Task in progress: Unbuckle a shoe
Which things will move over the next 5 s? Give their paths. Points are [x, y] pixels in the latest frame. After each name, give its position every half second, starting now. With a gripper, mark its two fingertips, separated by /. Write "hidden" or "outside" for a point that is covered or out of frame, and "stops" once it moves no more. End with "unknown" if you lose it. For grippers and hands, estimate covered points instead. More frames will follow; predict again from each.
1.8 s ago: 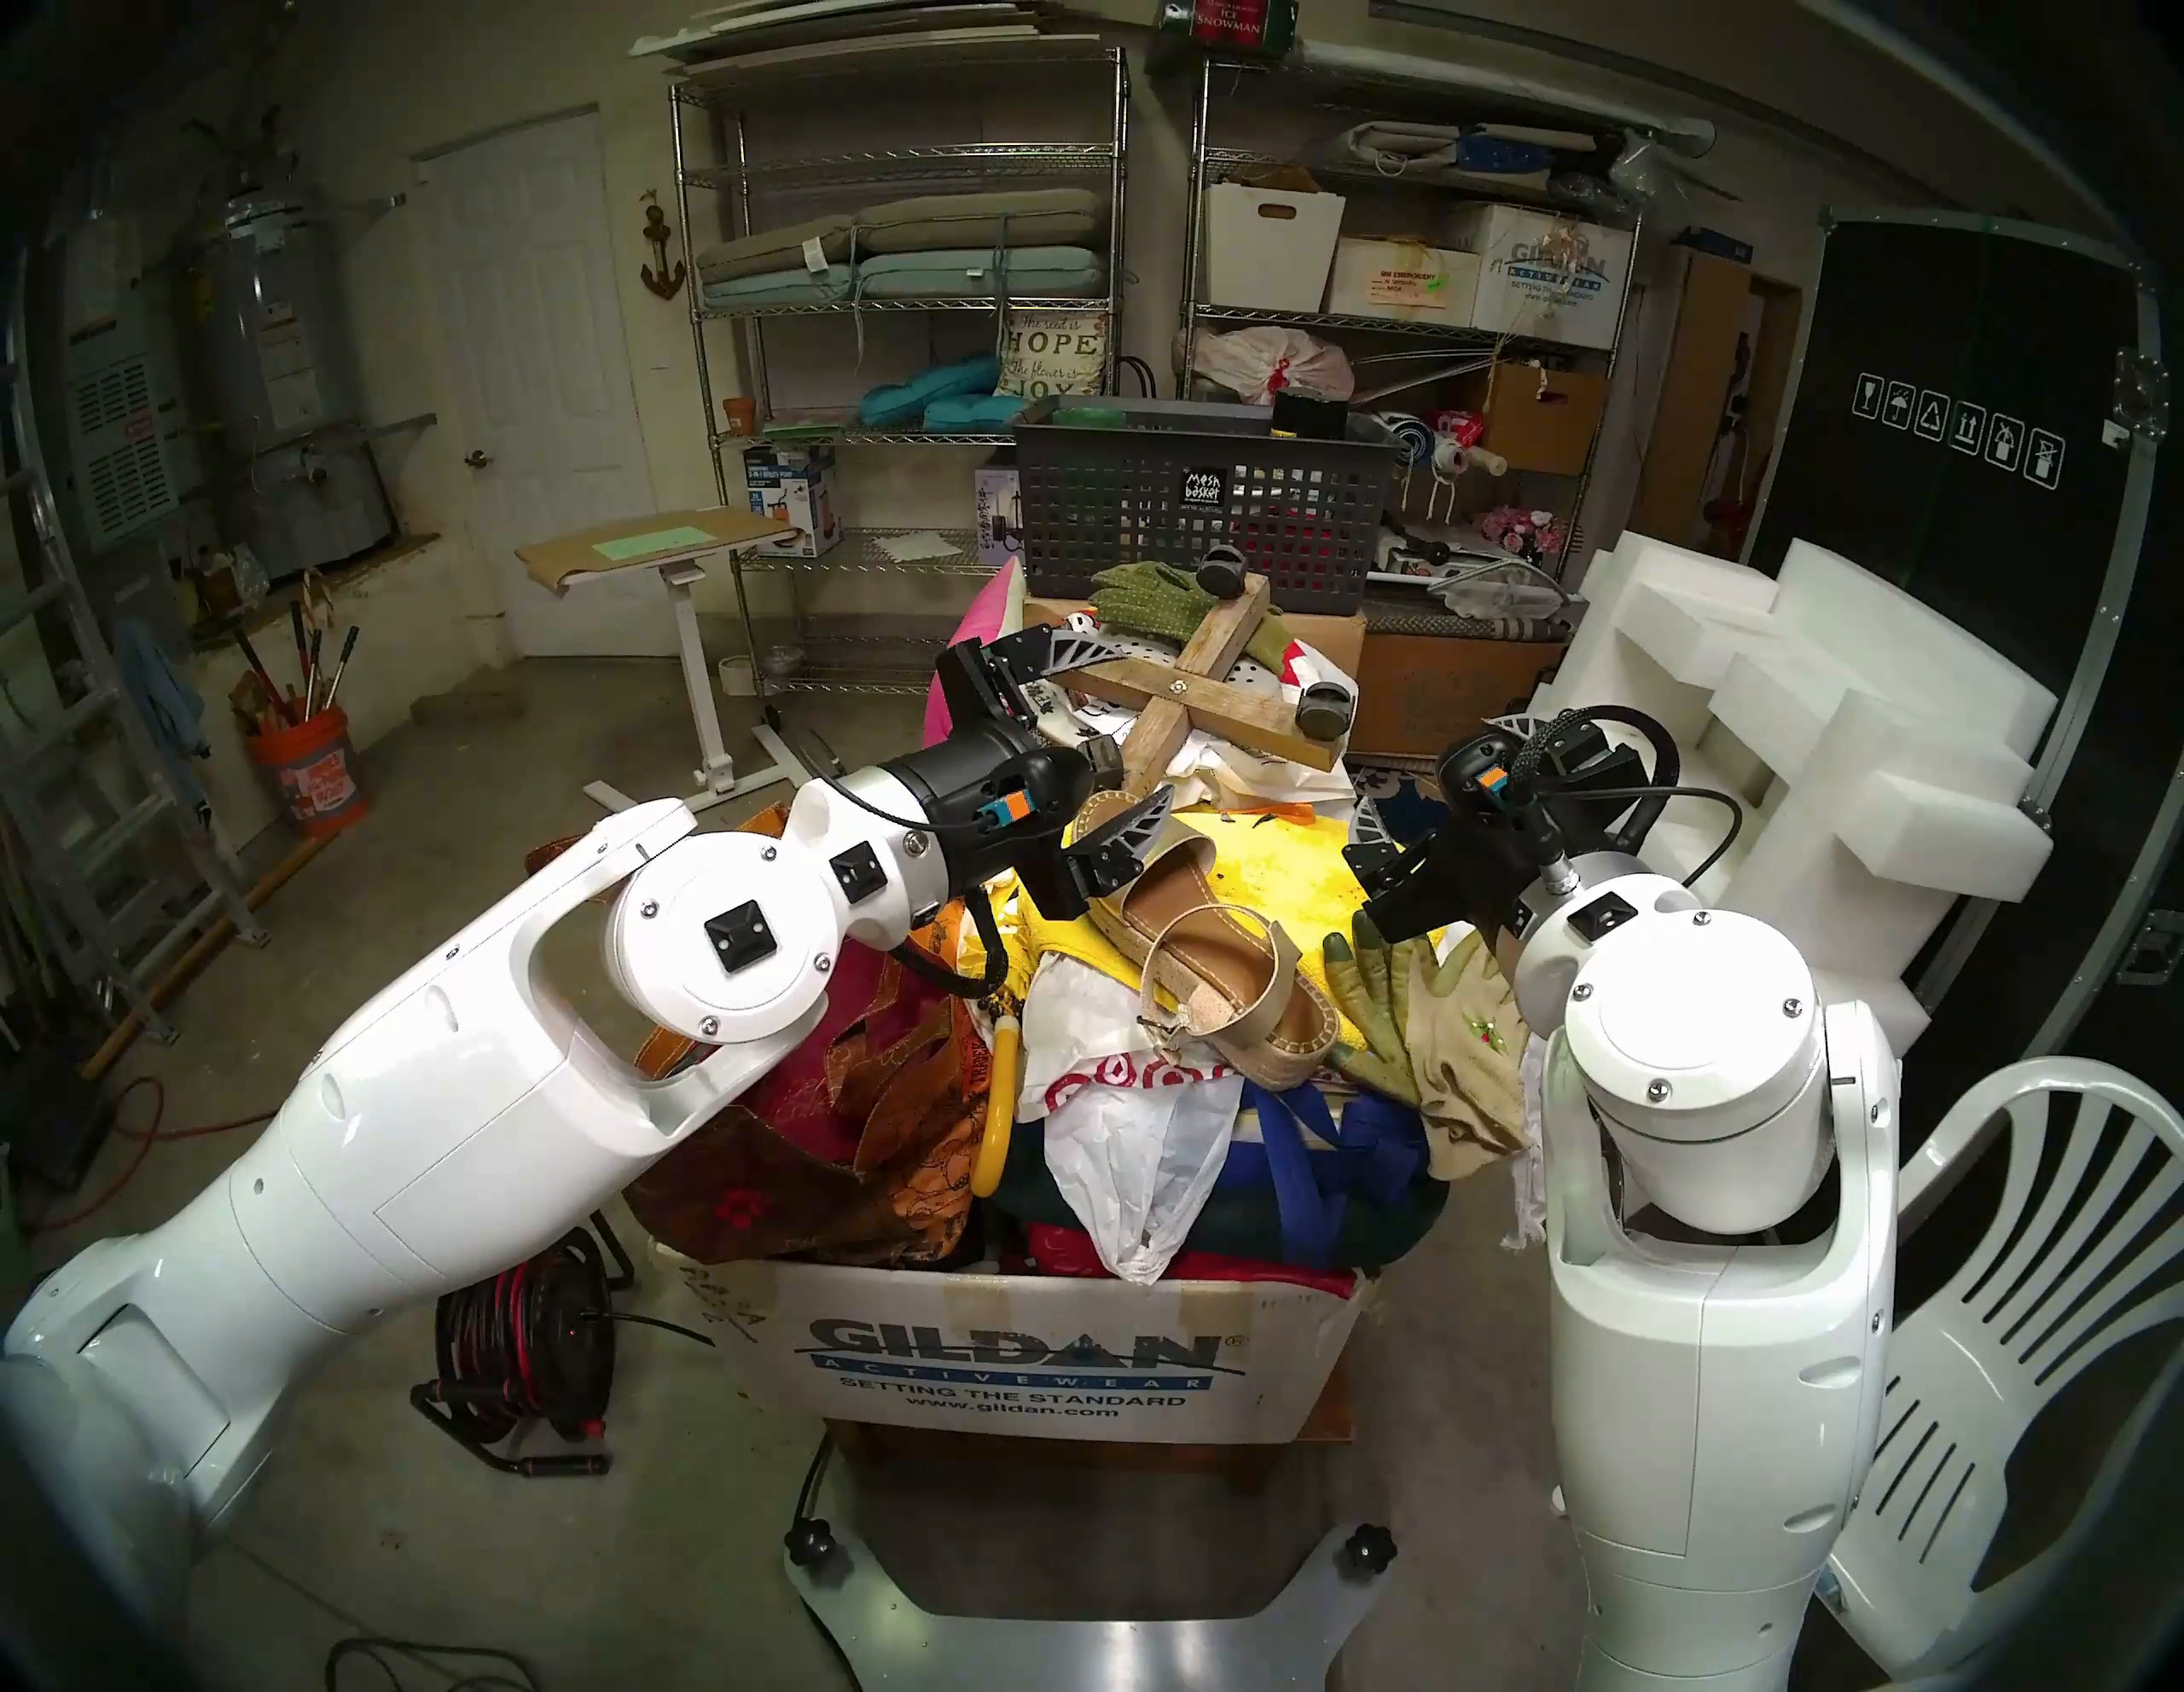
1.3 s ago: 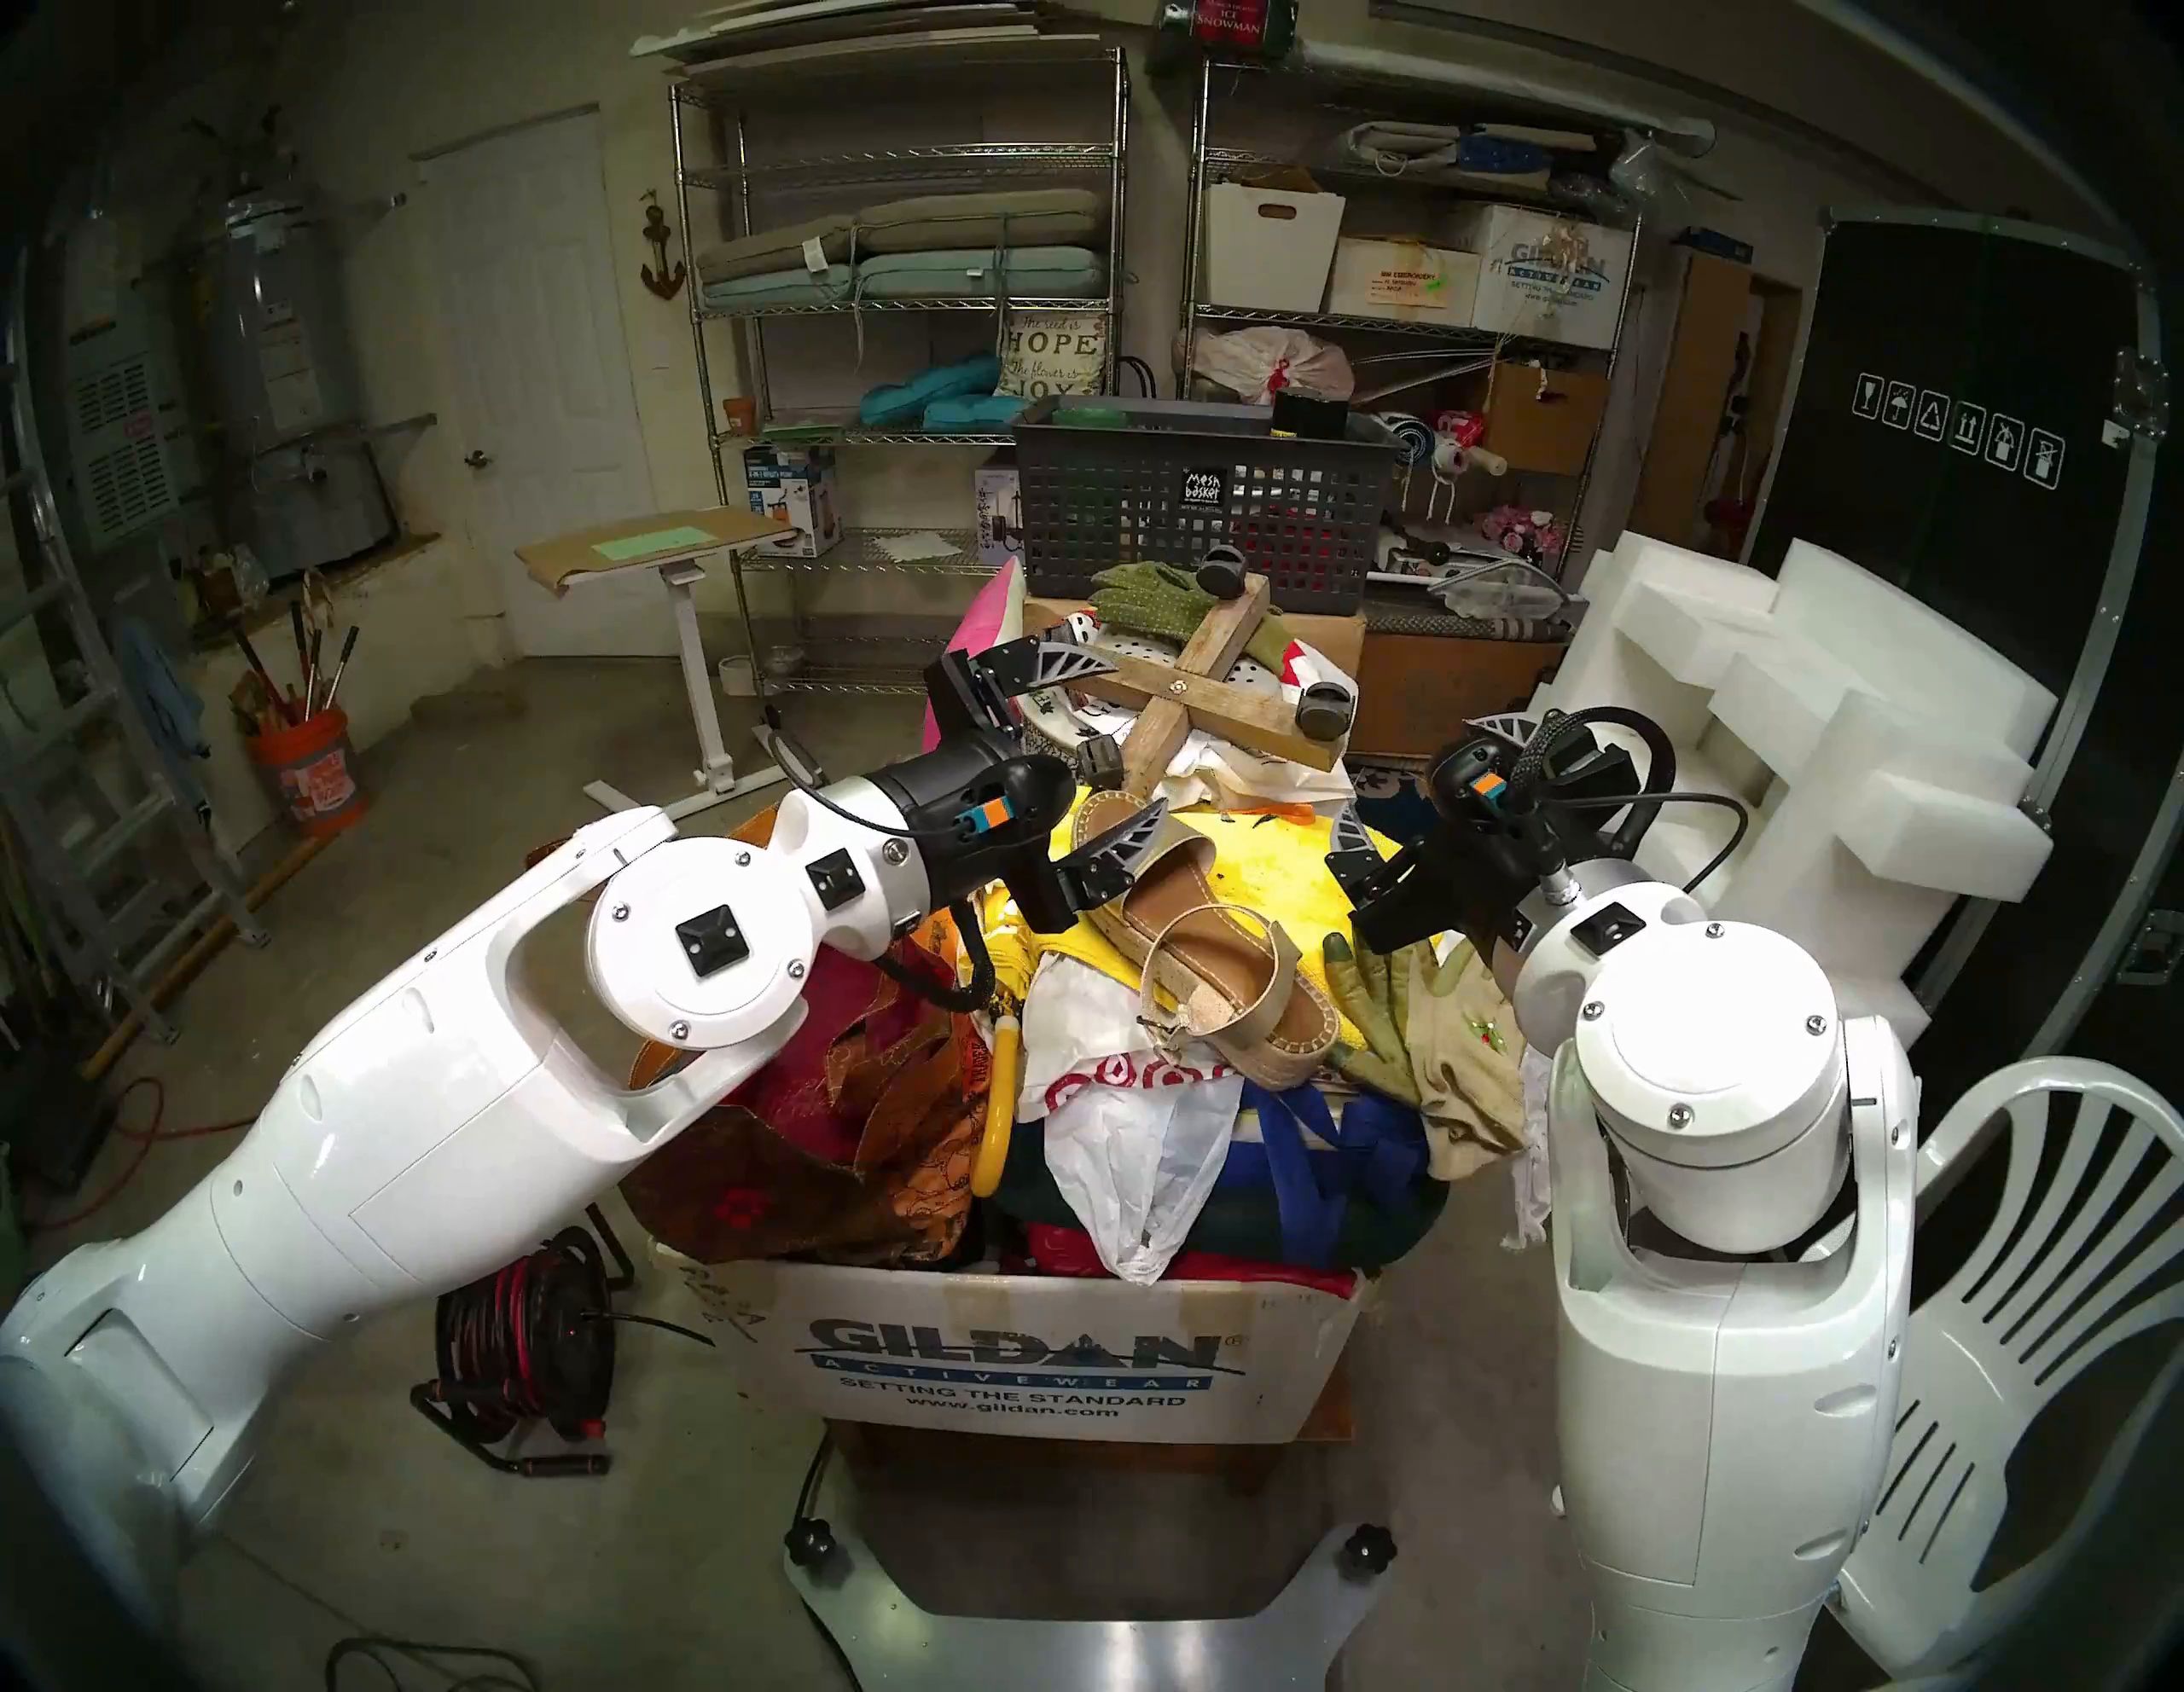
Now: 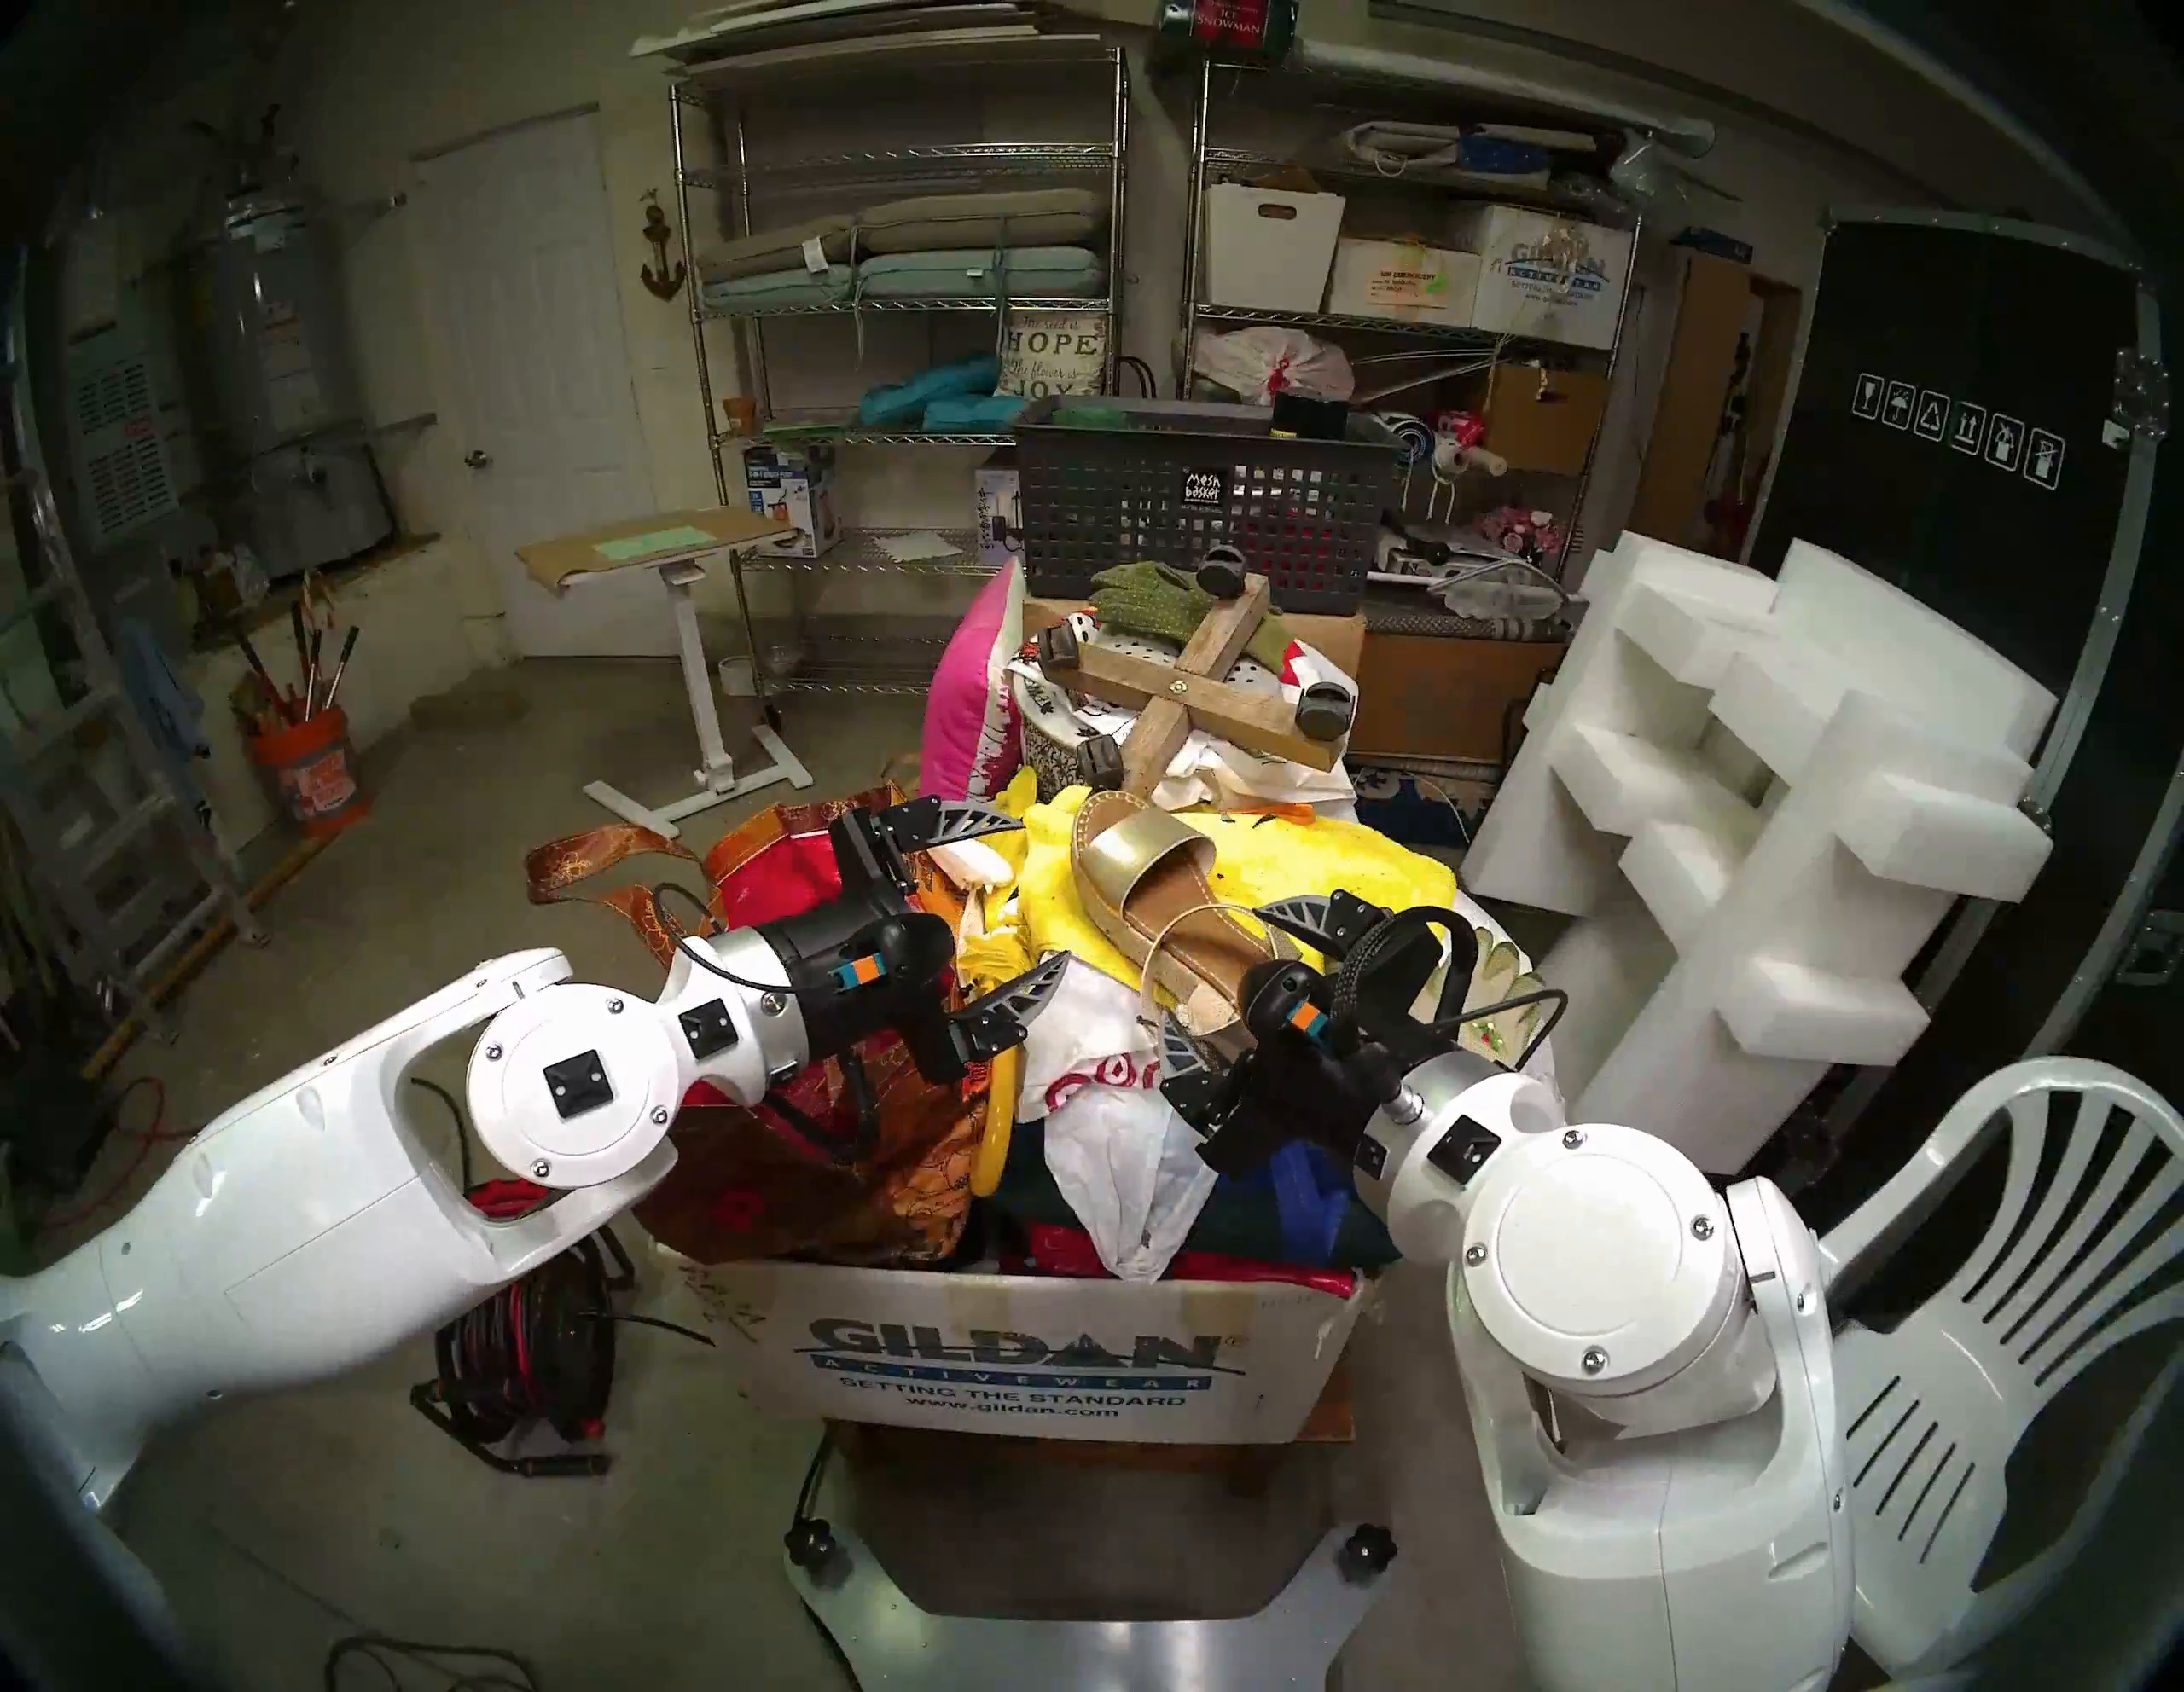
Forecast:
robot's left gripper: [1030, 831]/[1077, 955] [1022, 822]/[1071, 948] [1020, 816]/[1070, 942] [1016, 814]/[1068, 939] [1017, 816]/[1069, 942] [1011, 813]/[1061, 939] [1008, 815]/[1055, 946] [992, 836]/[1035, 967] [1045, 872]/[1084, 1001] [1061, 886]/[1097, 1013] [1078, 890]/[1112, 1019]
robot's right gripper: [1258, 921]/[1169, 1025] [1241, 994]/[1177, 1082] [1213, 1013]/[1164, 1089] [1201, 1002]/[1162, 1069] [1197, 989]/[1159, 1061] [1216, 962]/[1153, 1079] [1197, 956]/[1133, 1074] [1190, 973]/[1141, 1077] [1219, 995]/[1186, 1070] [1208, 1011]/[1190, 1067] [1234, 978]/[1222, 1025]

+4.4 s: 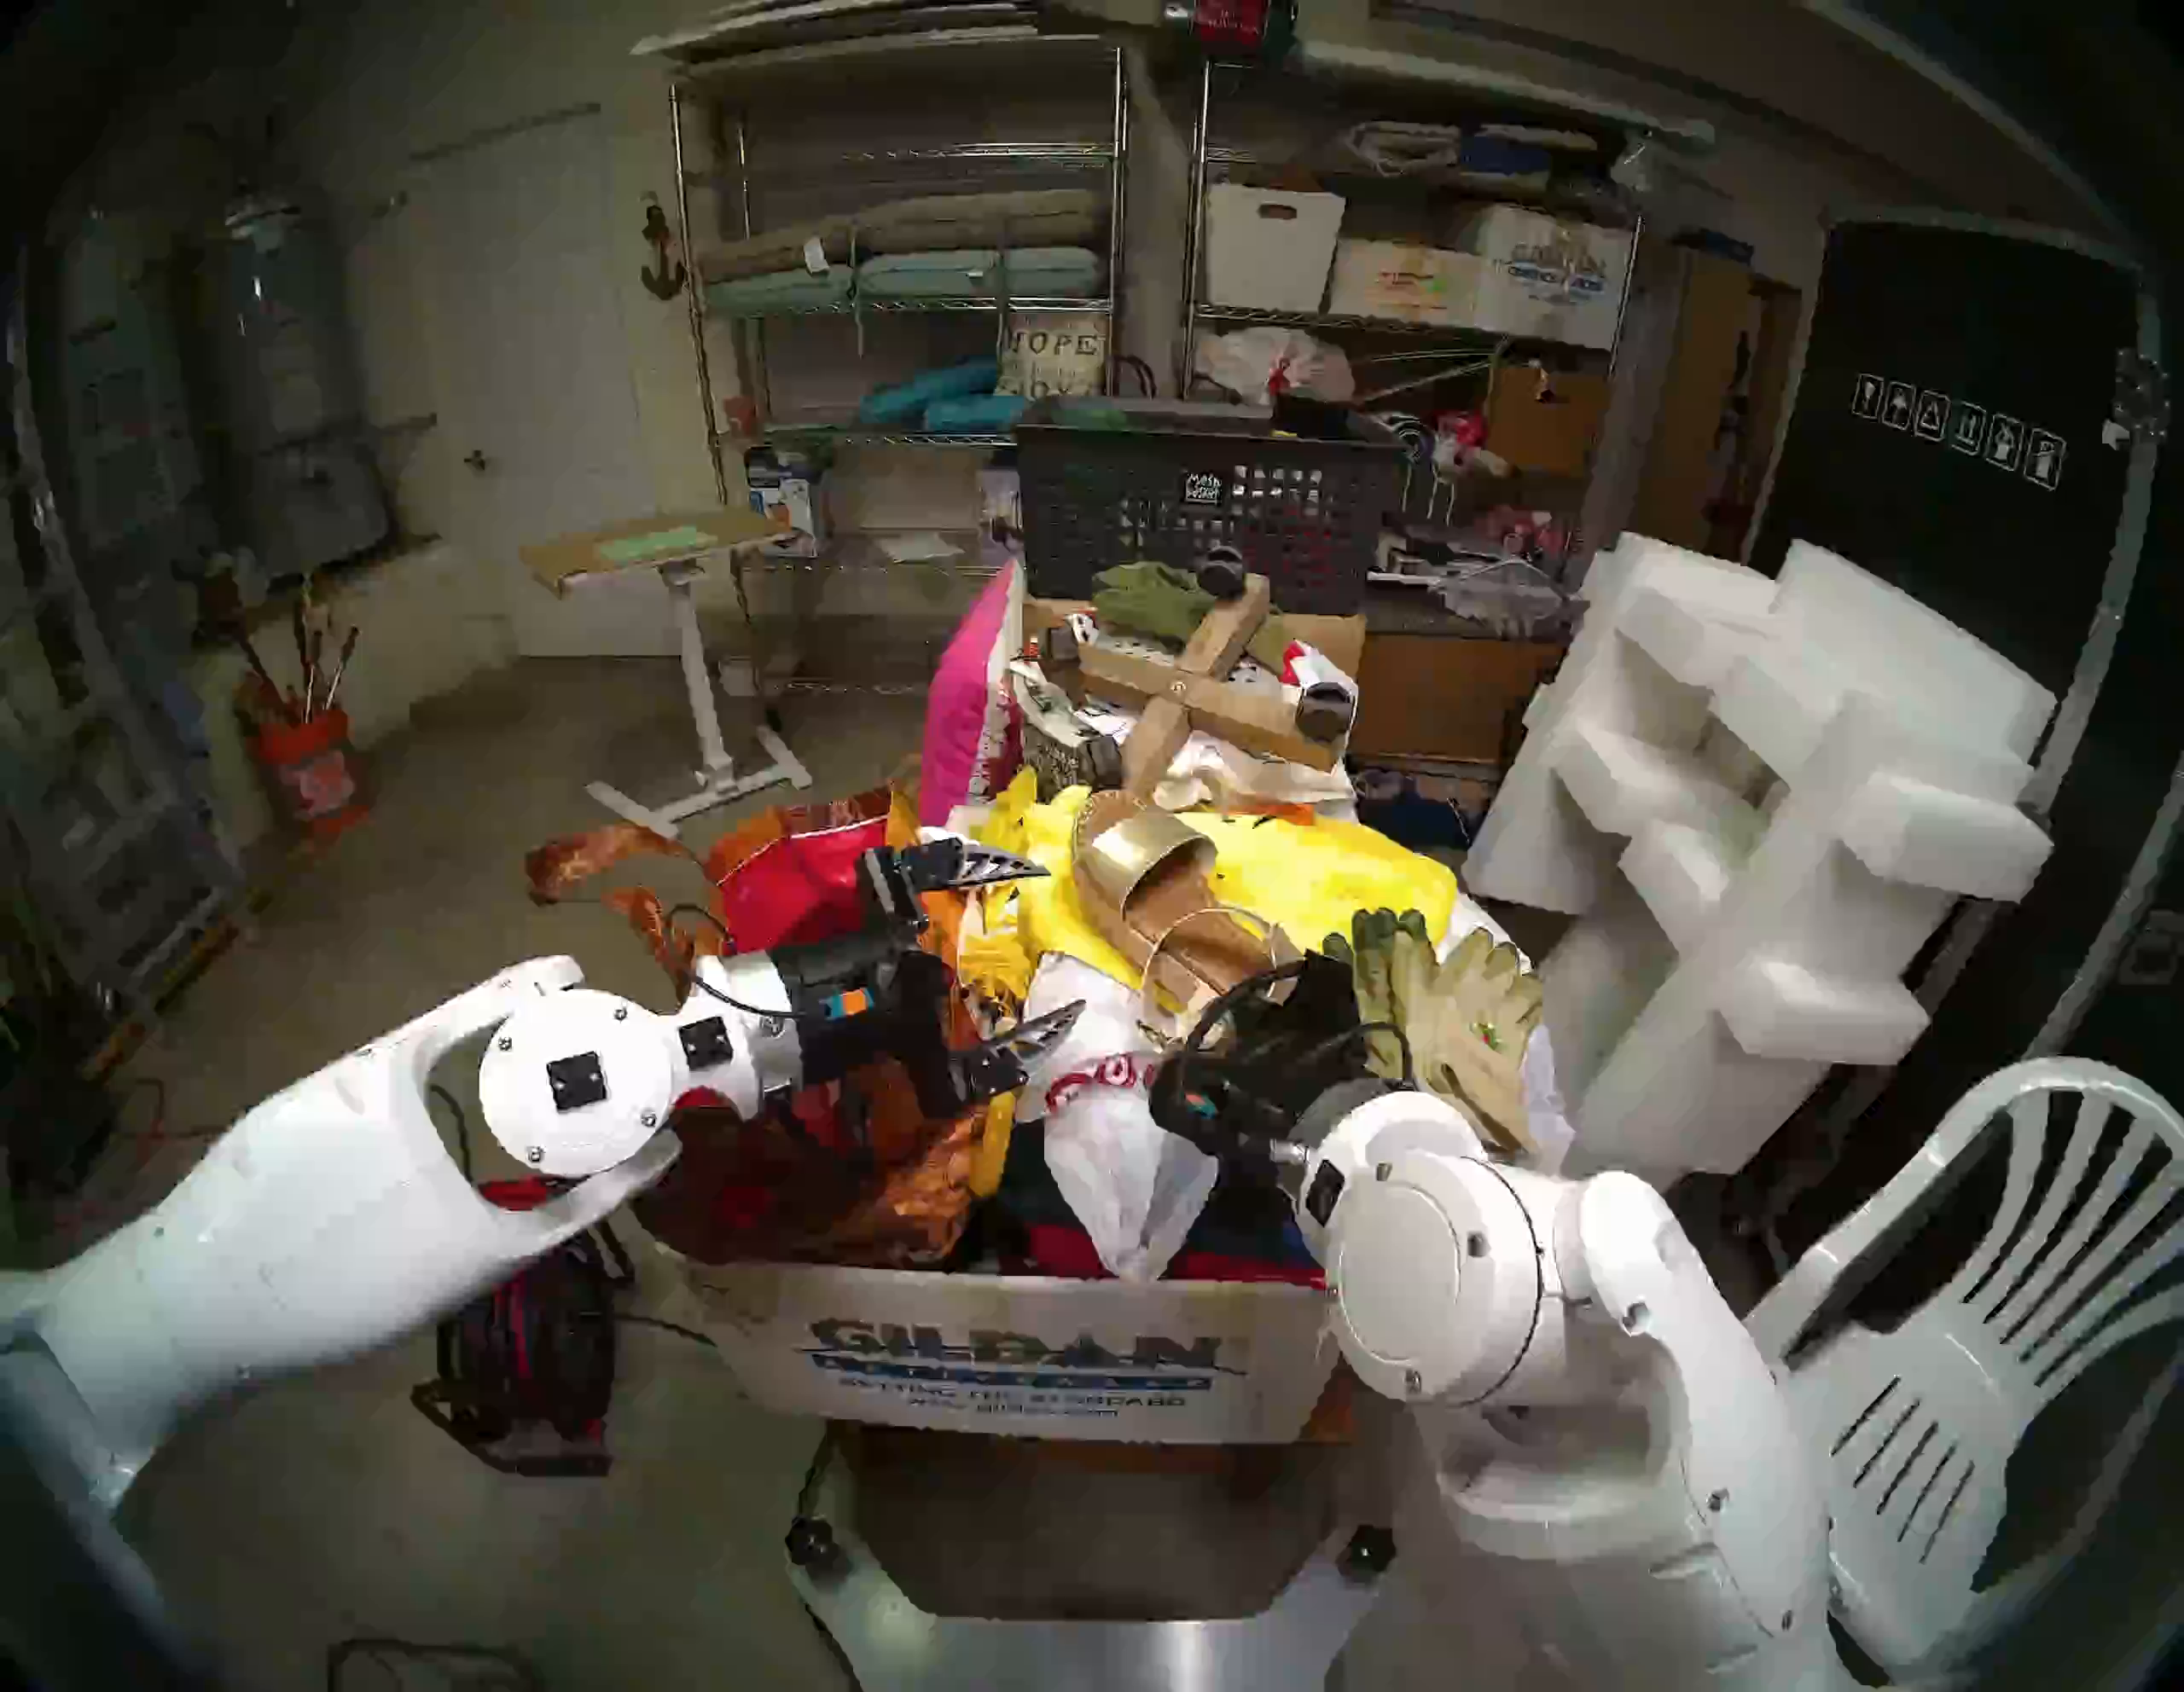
robot's left gripper: [1058, 882]/[1094, 1009] [1076, 891]/[1110, 1019] [1089, 916]/[1115, 1043] [1128, 887]/[1145, 1011] [1175, 903]/[1181, 1022] [1199, 875]/[1208, 991] [1223, 855]/[1235, 975] [1200, 873]/[1213, 994] [1203, 874]/[1214, 996] [1222, 908]/[1221, 1000] [1219, 910]/[1217, 993]
robot's right gripper: [1210, 1011]/[1190, 1069] [1223, 990]/[1211, 1038] [1243, 943]/[1227, 991] [1242, 933]/[1218, 996] [1251, 934]/[1224, 999] [1259, 927]/[1228, 997] [1302, 925]/[1263, 1013] [1294, 923]/[1254, 1016] [1285, 924]/[1241, 1027] [1296, 896]/[1248, 997] [1299, 883]/[1250, 980]

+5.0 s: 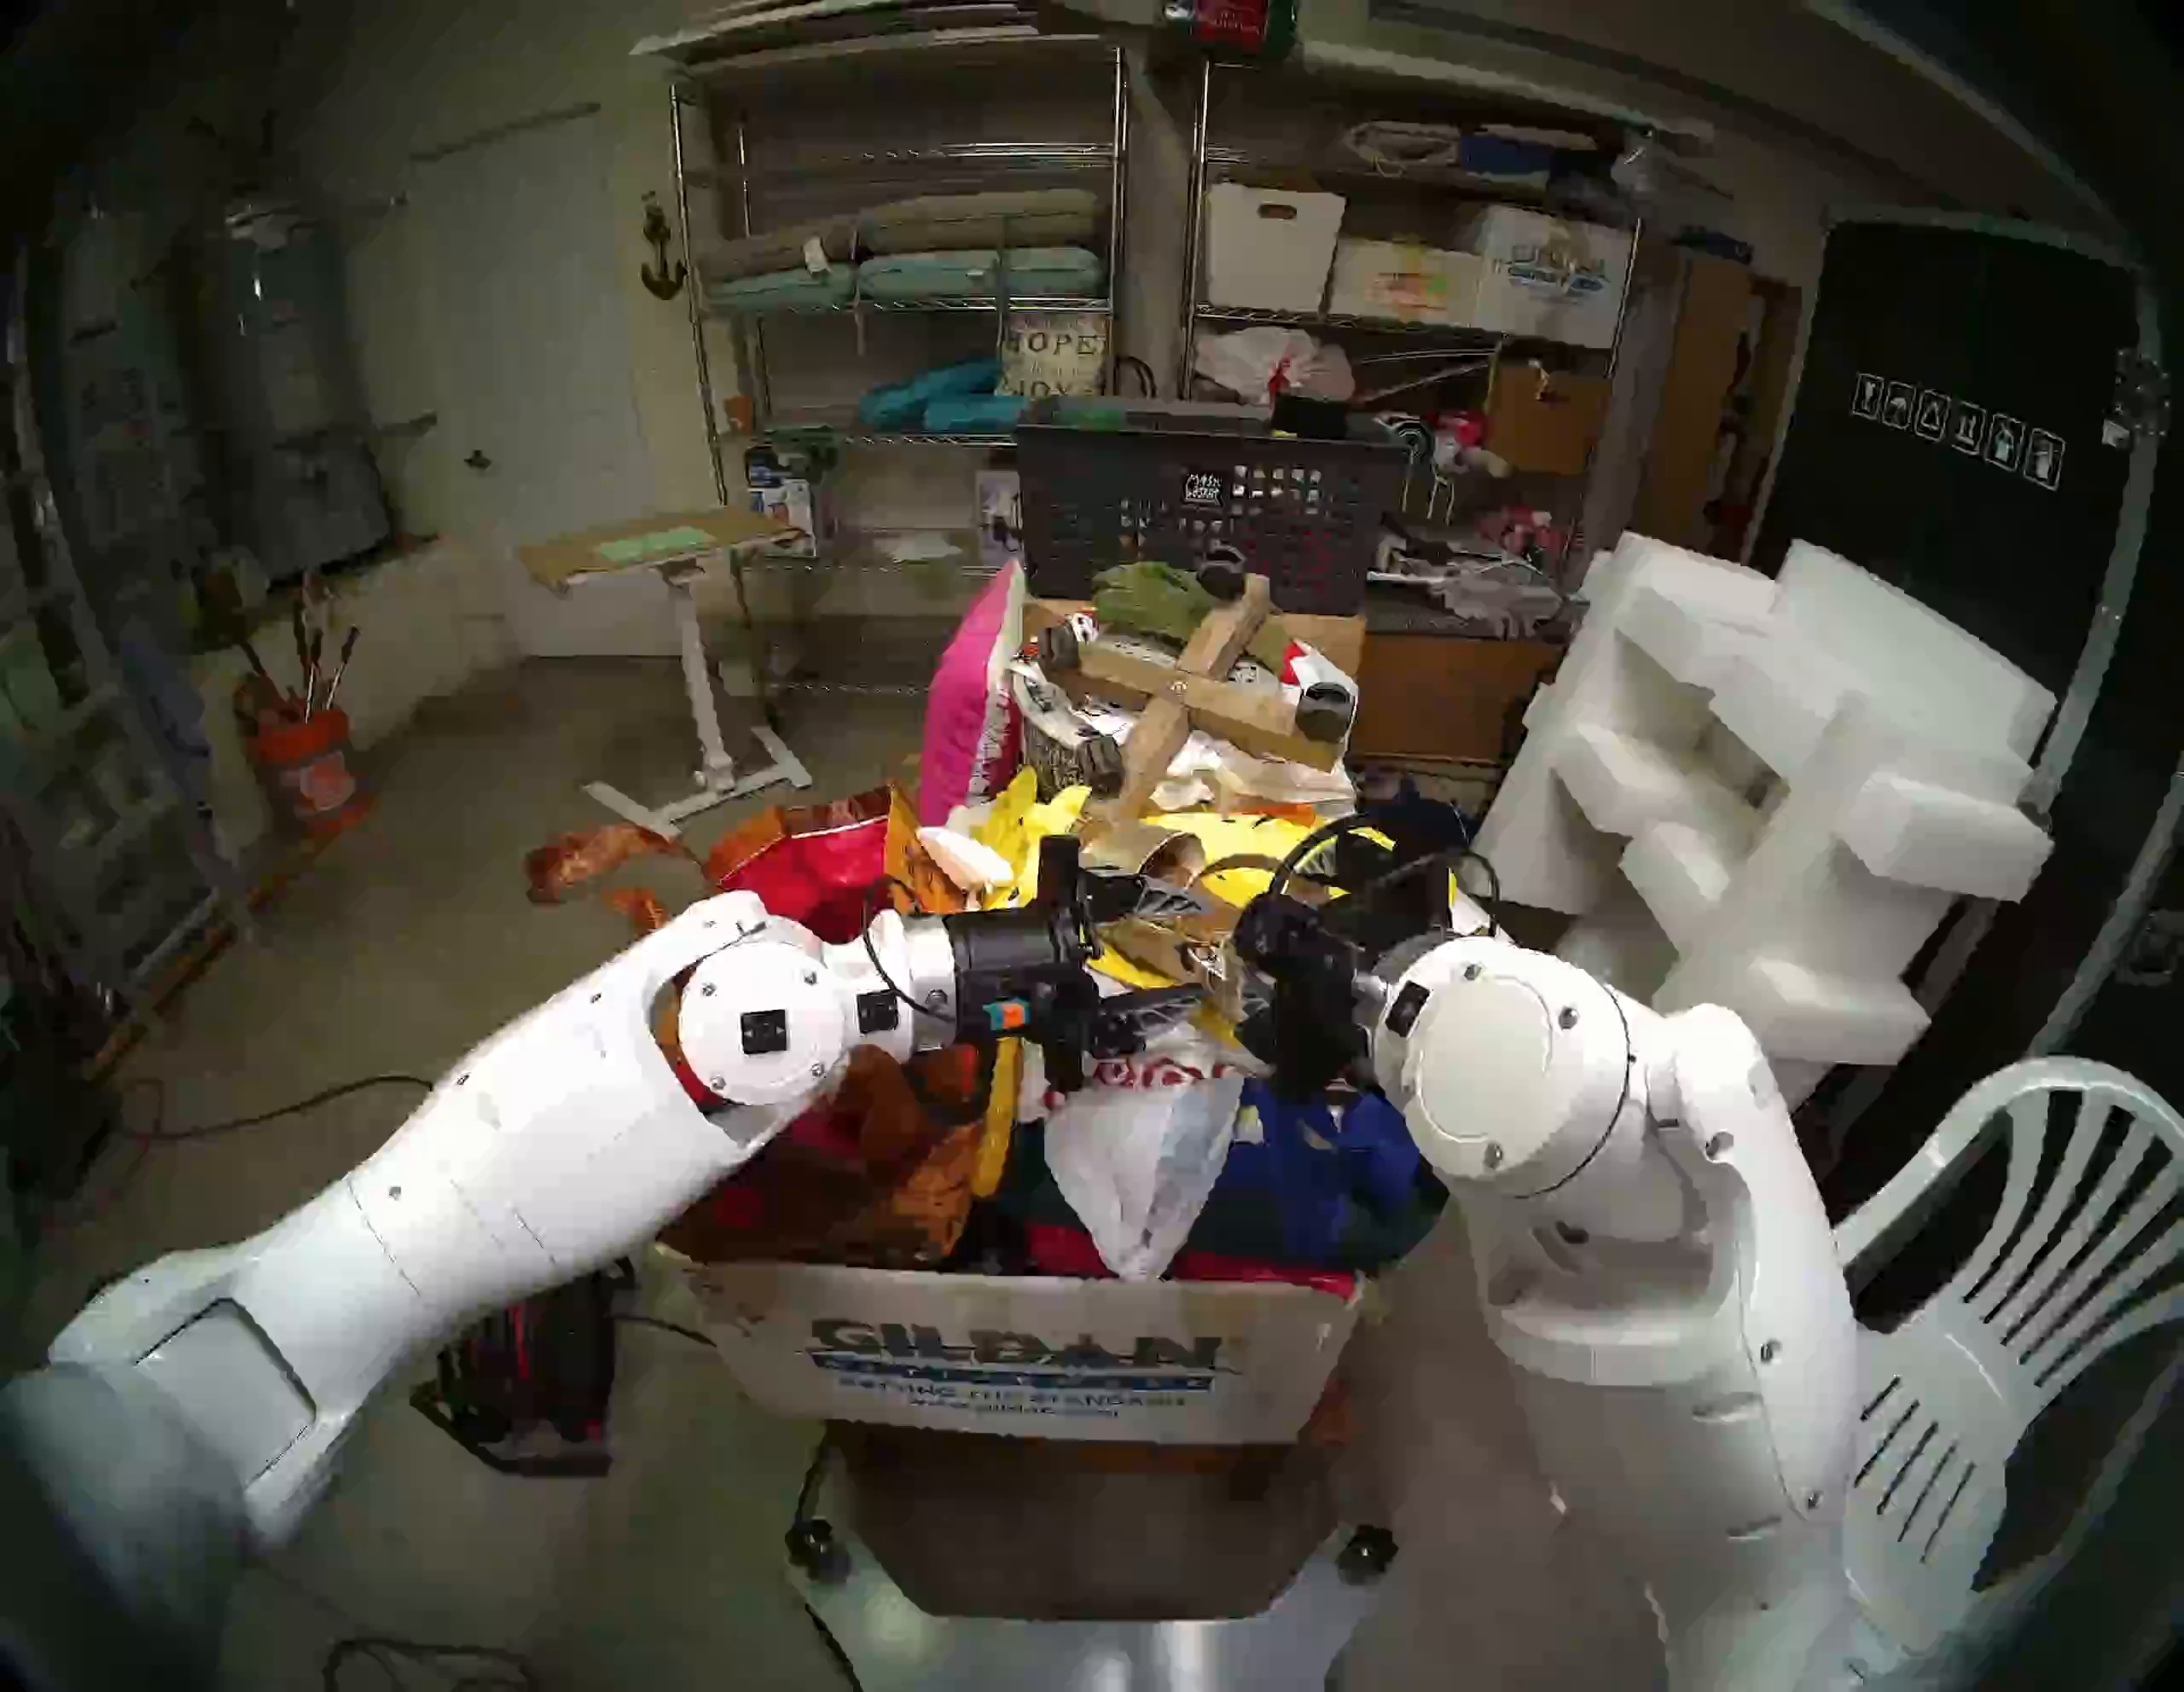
robot's left gripper: [1219, 910]/[1217, 993] [1201, 925]/[1200, 974] [1217, 918]/[1217, 931] [1231, 923]/[1231, 936] [1233, 919]/[1233, 932] [1240, 919]/[1240, 932] [1226, 921]/[1226, 934] stops
robot's right gripper: [1299, 883]/[1250, 980] [1295, 879]/[1246, 976] [1281, 890]/[1233, 1000] [1243, 912]/[1212, 983] [1225, 917]/[1205, 961] [1232, 901]/[1191, 986] [1248, 884]/[1209, 960] [1231, 879]/[1190, 961] [1228, 872]/[1185, 957] [1225, 899]/[1196, 959] [1236, 916]/[1212, 967]

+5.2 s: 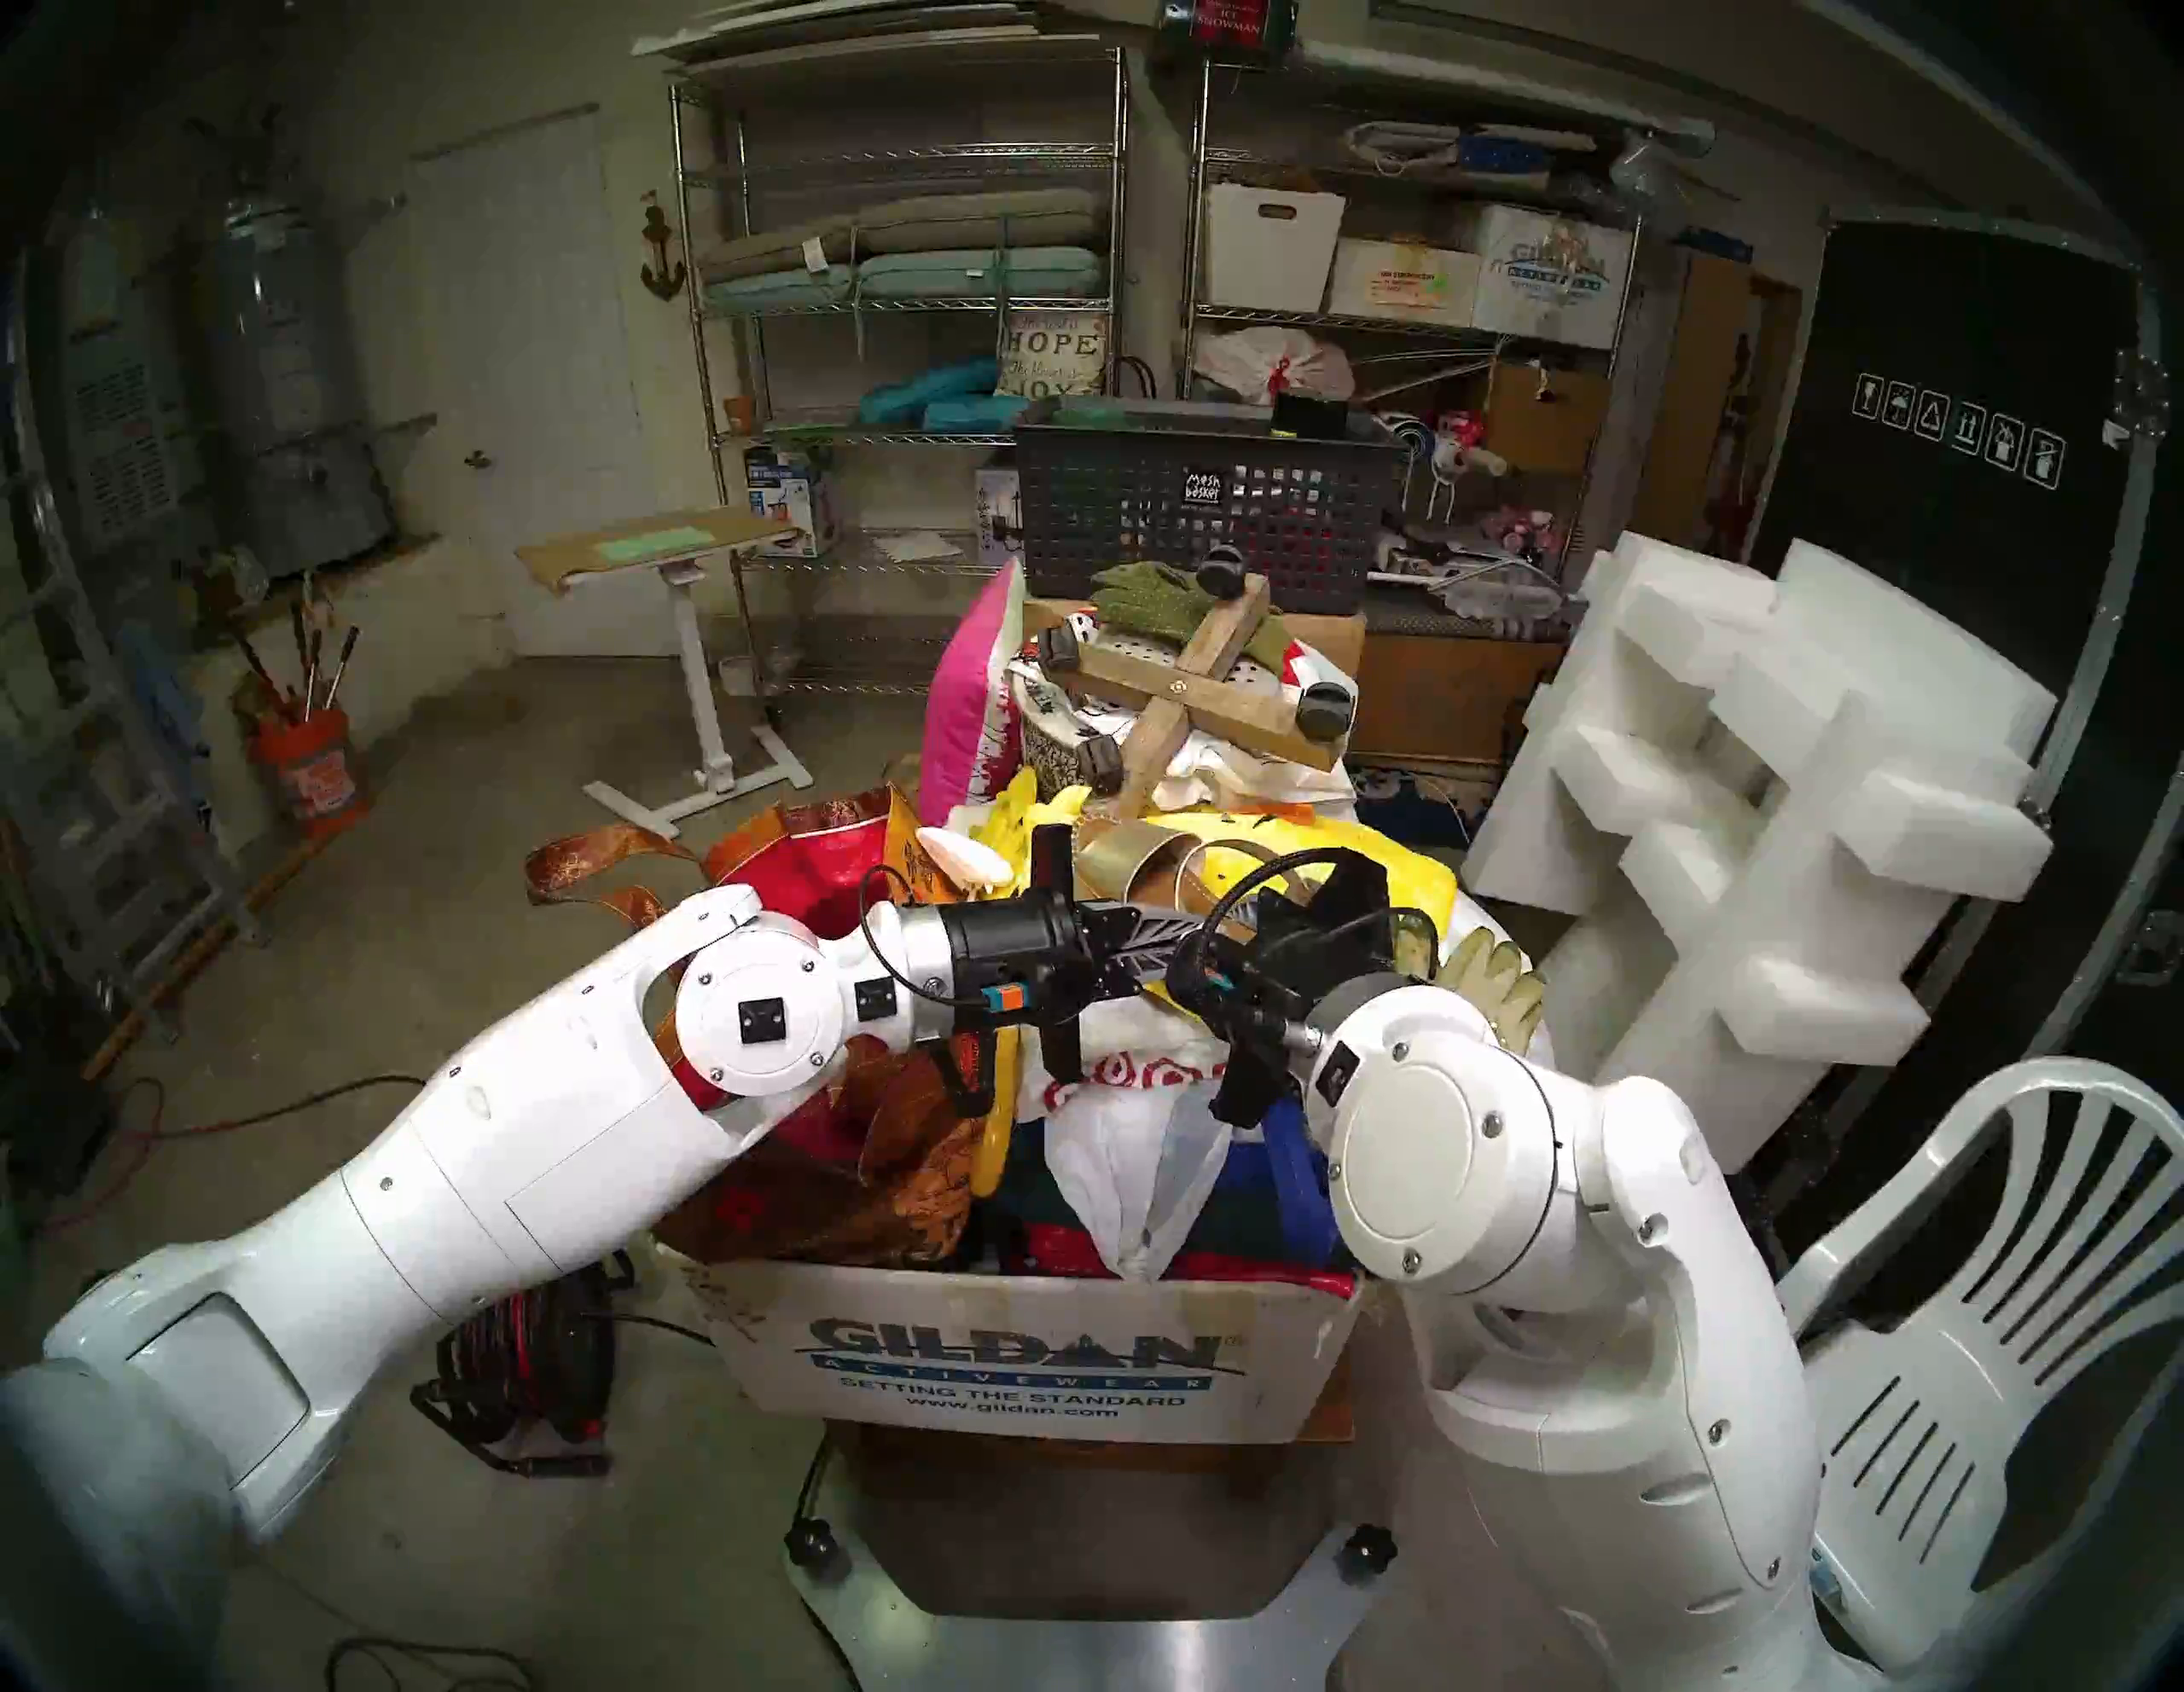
robot's right gripper: [1232, 914]/[1210, 961] [1206, 923]/[1184, 971] [1212, 919]/[1196, 953] [1225, 914]/[1212, 942] [1227, 923]/[1225, 928] [1254, 915]/[1251, 919] [1265, 907]/[1262, 912] [1226, 891]/[1204, 940] [1188, 923]/[1169, 969] stops

